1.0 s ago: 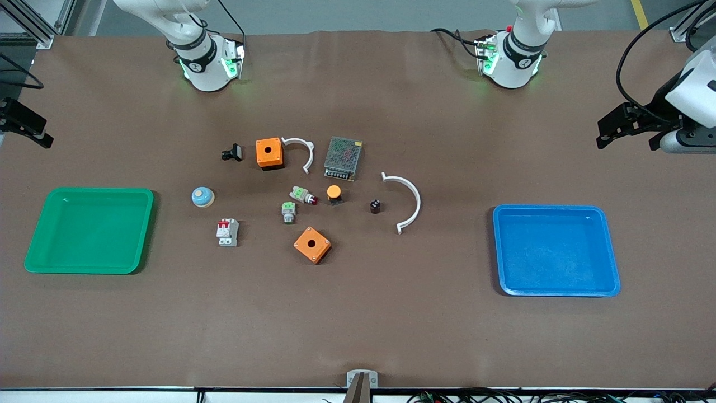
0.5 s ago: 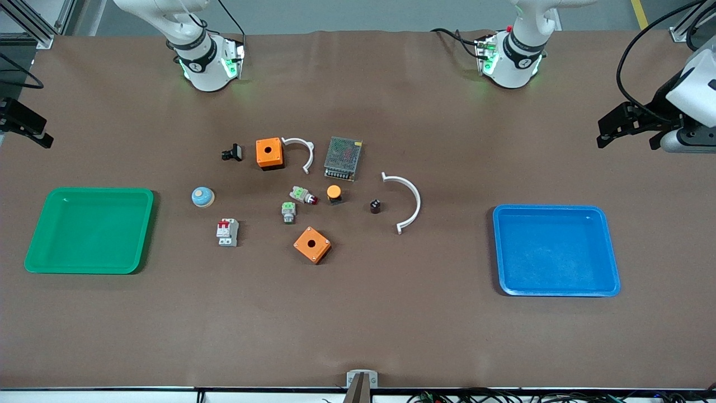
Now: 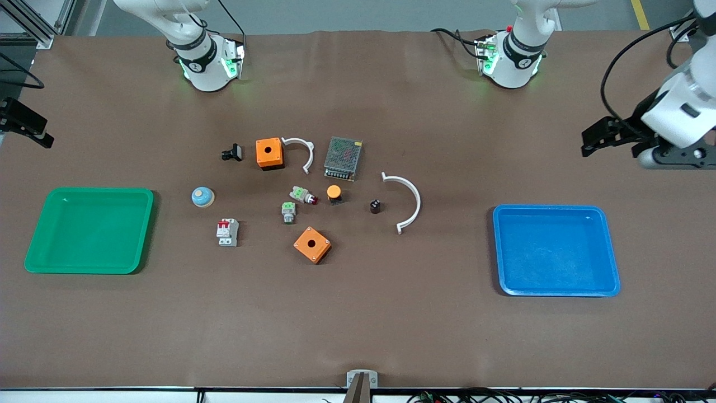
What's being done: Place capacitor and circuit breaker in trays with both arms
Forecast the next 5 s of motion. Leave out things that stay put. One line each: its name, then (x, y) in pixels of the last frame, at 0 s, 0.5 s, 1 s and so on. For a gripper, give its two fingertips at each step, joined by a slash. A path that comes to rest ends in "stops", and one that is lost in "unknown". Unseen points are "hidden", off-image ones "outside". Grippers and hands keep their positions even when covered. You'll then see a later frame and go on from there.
white circuit breaker with red switch: (227, 232) (227, 232) (227, 232) (227, 232) (227, 232) (227, 232) (227, 232) (227, 232) (225, 231) (186, 218) (88, 211)
robot's left gripper: (584, 153)/(631, 154) (528, 162)/(571, 159) (474, 176)/(513, 166) (402, 193)/(433, 177) (378, 202)/(401, 185) (367, 207)/(383, 193) (367, 211)/(381, 198) (369, 208)/(377, 202) (379, 218)/(387, 211) (445, 230)/(455, 222) (514, 242)/(523, 235)
robot's right gripper: outside/(49, 144) (36, 155)/(84, 153) (113, 186)/(156, 179) (155, 209)/(192, 202) (181, 222)/(215, 220) (199, 228)/(229, 227) (205, 230)/(234, 229) (211, 231)/(238, 230) (219, 231)/(232, 231) (180, 216)/(193, 217) (80, 208)/(94, 209)

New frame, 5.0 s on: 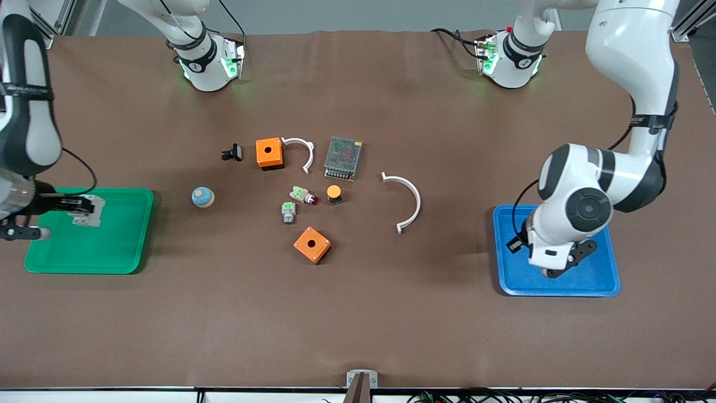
white circuit breaker with red switch: (87, 210) (87, 217) (87, 223) (87, 229) stops
robot's left gripper: (514, 242)/(524, 235) (554, 239)/(564, 233) (573, 241)/(583, 238) (578, 244)/(589, 242) (580, 245)/(591, 244) (582, 255)/(608, 252) (616, 244)/(656, 241) (635, 182)/(688, 181) (628, 131)/(680, 131) (616, 129)/(666, 129) (613, 131)/(662, 131)
robot's right gripper: (79, 209)/(93, 209) (75, 221)/(88, 221) (76, 226)/(89, 226) (77, 228)/(90, 228) (57, 232)/(86, 232) (63, 215)/(97, 217) (81, 190)/(118, 192) (58, 158)/(99, 159) (32, 152)/(78, 153) (5, 155)/(55, 156) (3, 159)/(53, 160)

